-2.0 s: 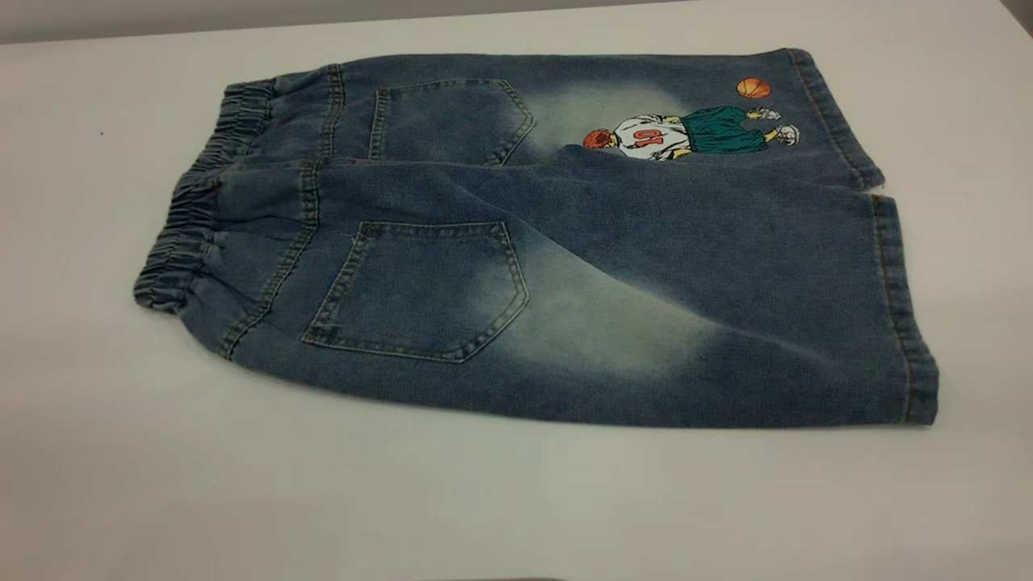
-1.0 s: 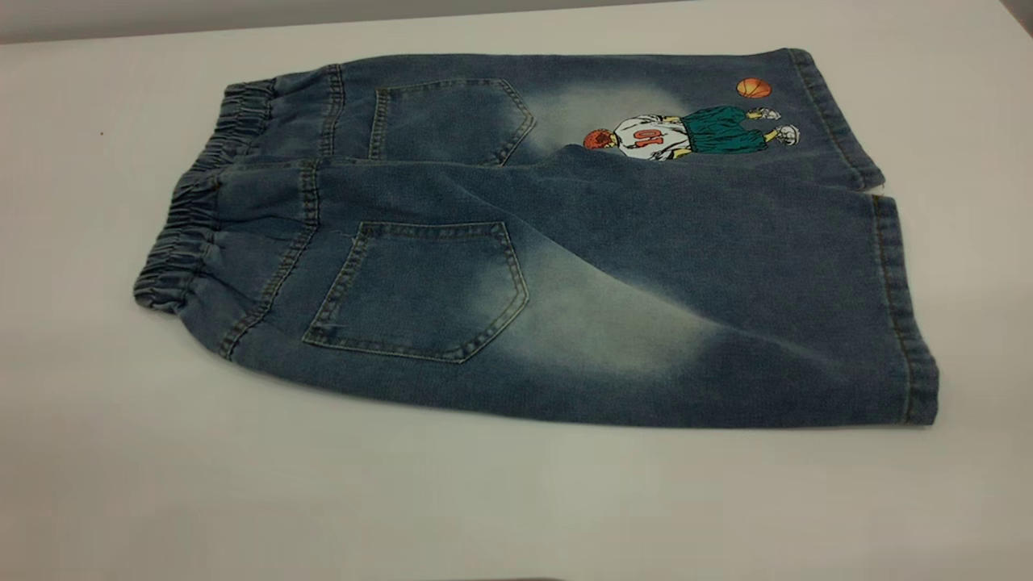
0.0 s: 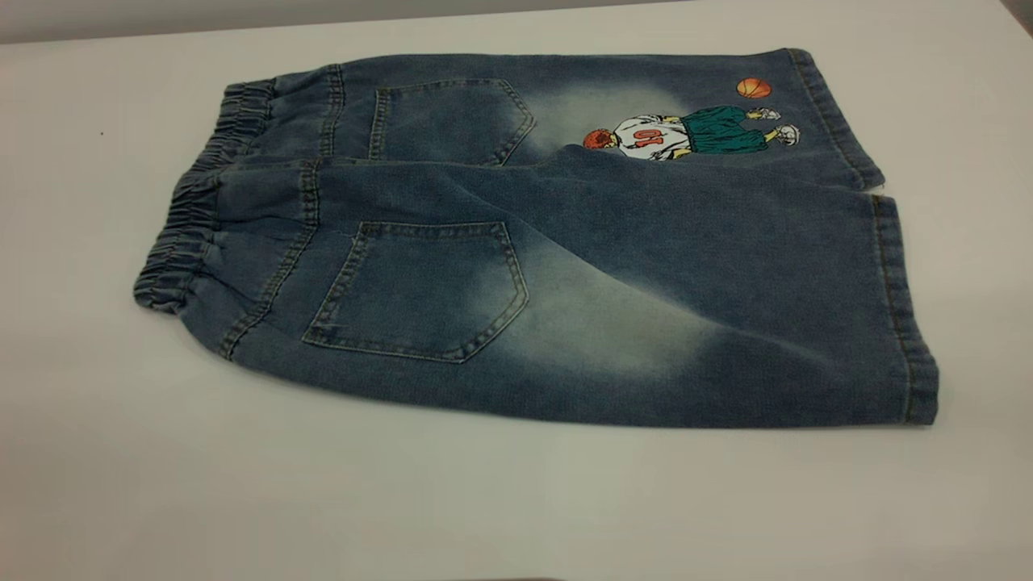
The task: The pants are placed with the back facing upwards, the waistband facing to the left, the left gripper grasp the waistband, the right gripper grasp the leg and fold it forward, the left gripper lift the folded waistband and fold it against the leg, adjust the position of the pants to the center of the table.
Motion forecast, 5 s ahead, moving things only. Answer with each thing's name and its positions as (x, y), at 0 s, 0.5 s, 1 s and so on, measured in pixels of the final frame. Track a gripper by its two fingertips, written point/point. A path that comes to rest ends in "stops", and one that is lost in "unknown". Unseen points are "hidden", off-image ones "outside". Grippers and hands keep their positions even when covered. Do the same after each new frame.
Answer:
robot's left gripper: outside outside outside outside outside/(57, 136) (64, 251)/(140, 239) (145, 297)/(213, 289) (158, 308)/(220, 302) (199, 288)/(209, 286) (222, 203)/(231, 202) (231, 193)/(240, 193)
robot's right gripper: outside outside outside outside outside outside outside outside outside outside (916, 144)/(987, 135)

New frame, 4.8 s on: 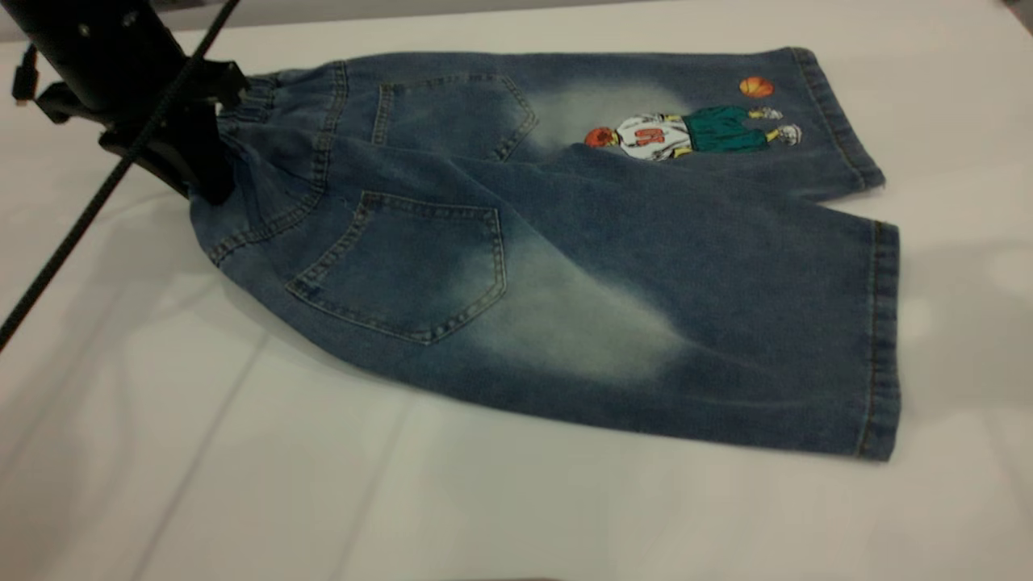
blue denim shorts: (560, 237) (560, 237) (560, 237) (560, 237) (560, 237) (561, 236) (551, 225) (537, 191) (553, 156) (561, 129) (555, 112)
robot's left gripper: (231, 193)/(240, 192) (231, 193)/(240, 193) (231, 193)/(240, 193) (231, 193)/(240, 193) (231, 193)/(240, 193) (234, 192)/(243, 192) (240, 193)/(249, 193) (259, 126)/(269, 123) (308, 50)/(316, 44) outside (294, 25)/(299, 15)
robot's right gripper: outside (881, 262)/(950, 239) (832, 355)/(900, 332) (828, 421)/(895, 400) (821, 449)/(886, 428) (835, 461)/(887, 441) (861, 436)/(865, 434) (777, 190)/(781, 189) (842, 102)/(846, 102) (866, 69)/(870, 69) (867, 17)/(871, 17)

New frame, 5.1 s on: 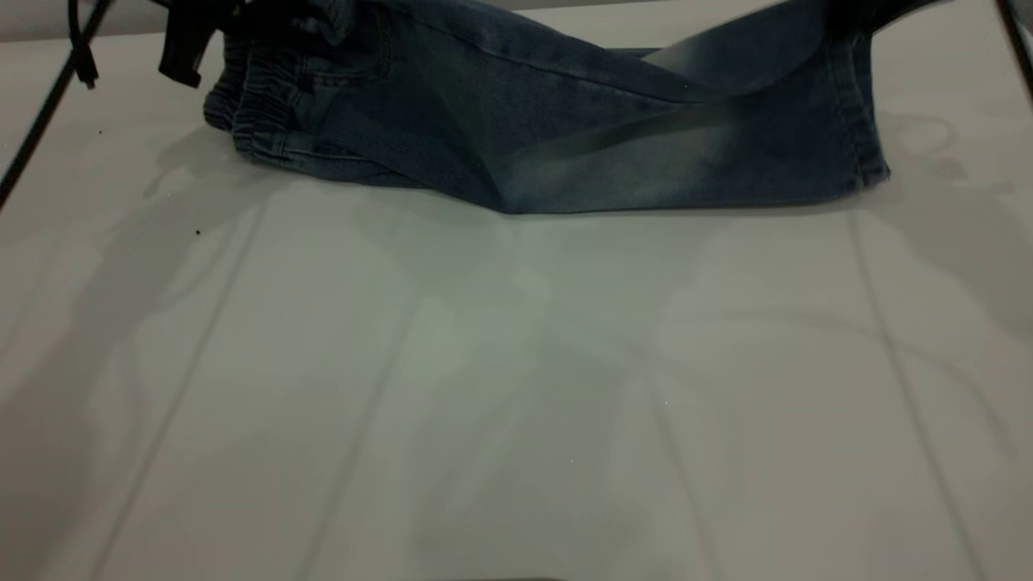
blue denim shorts: (554, 108) (555, 100) (555, 98) (548, 111) (544, 118) (544, 118) (544, 118) (537, 112) stops
robot's left gripper: (292, 40)/(296, 30) (260, 73)/(264, 64) (263, 75)/(266, 66) (263, 87)/(279, 56) outside (345, 68)/(386, 54) (302, 82)/(348, 85) outside (352, 36)/(395, 41) (247, 1)/(291, 4) (133, 64)/(179, 56)
robot's right gripper: (862, 36)/(866, 36) (885, 35)/(889, 36) (886, 20)/(894, 21) (863, 16)/(918, 26) (857, 29)/(916, 37) (851, 32)/(910, 37) (827, 26)/(885, 33) (781, 17)/(834, 25) (622, 9)/(671, 13) (550, 43)/(599, 48) outside/(599, 4)

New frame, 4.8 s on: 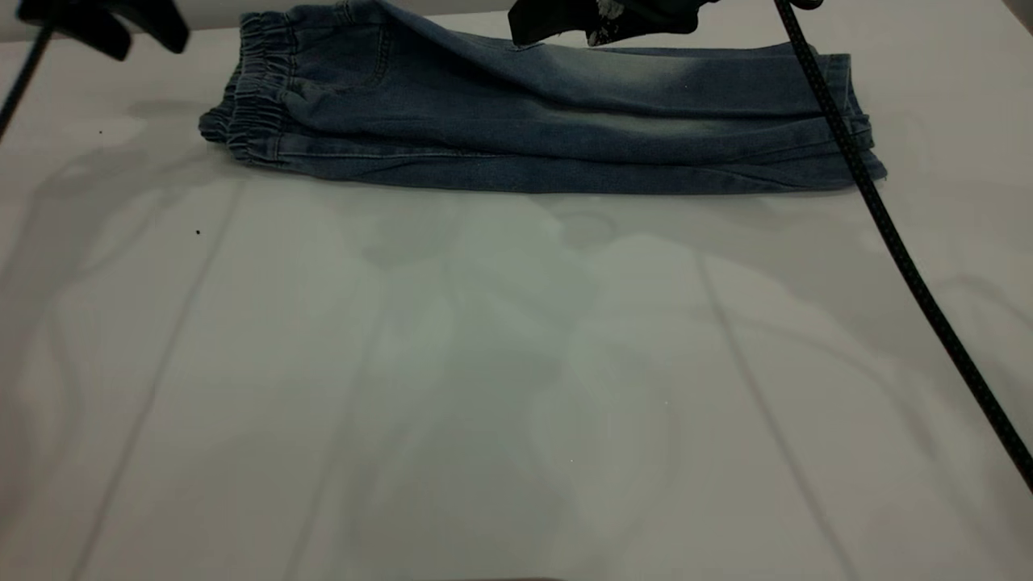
robot's left gripper: (138, 42)/(184, 36) (165, 103)/(209, 89) (182, 92)/(223, 77) (235, 108)/(273, 94) (233, 112)/(271, 100) (229, 129)/(267, 121) (259, 116)/(267, 113) (271, 92)/(279, 89) (281, 101)/(288, 98) (269, 56)/(277, 53) outside
robot's right gripper: (547, 19)/(596, 25) outside (583, 37)/(633, 36) (581, 43)/(630, 42) (580, 38)/(629, 39) (579, 36)/(628, 38) outside outside (600, 4)/outside (527, 114)/(570, 101) (477, 161)/(521, 151)

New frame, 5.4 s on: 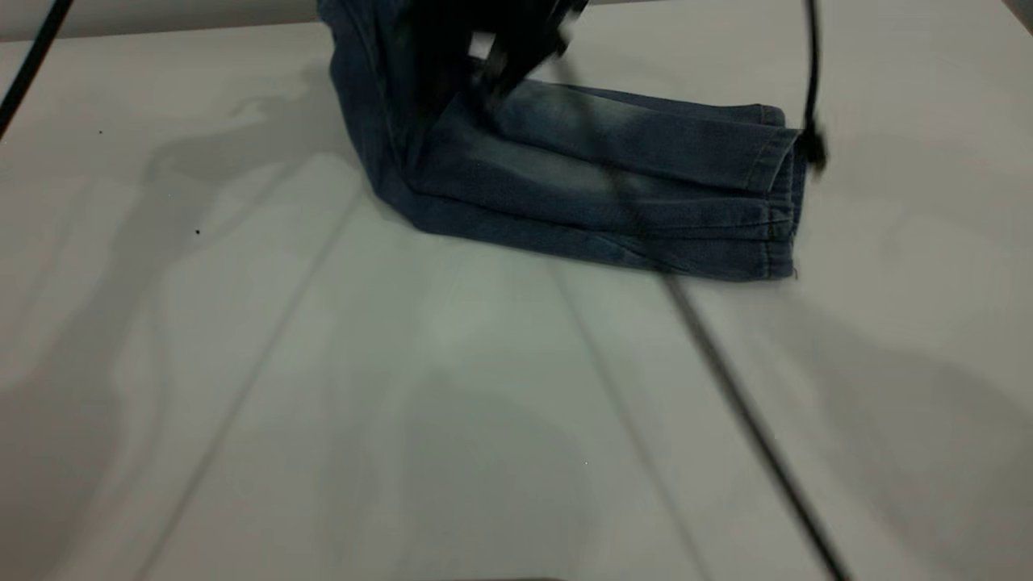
blue denim shorts: (537, 140) (573, 144) (618, 160) (660, 177) (666, 188) (674, 194) (669, 180) (644, 157) (631, 151) stops
robot's left gripper: outside outside outside (733, 3)/(774, 12) (599, 50)/(630, 89) (633, 174)/(631, 223) (629, 191)/(647, 236) (580, 181)/(630, 211) (584, 68)/(637, 98) outside outside
robot's right gripper: (447, 99)/(493, 90) outside outside outside outside outside outside outside outside outside outside

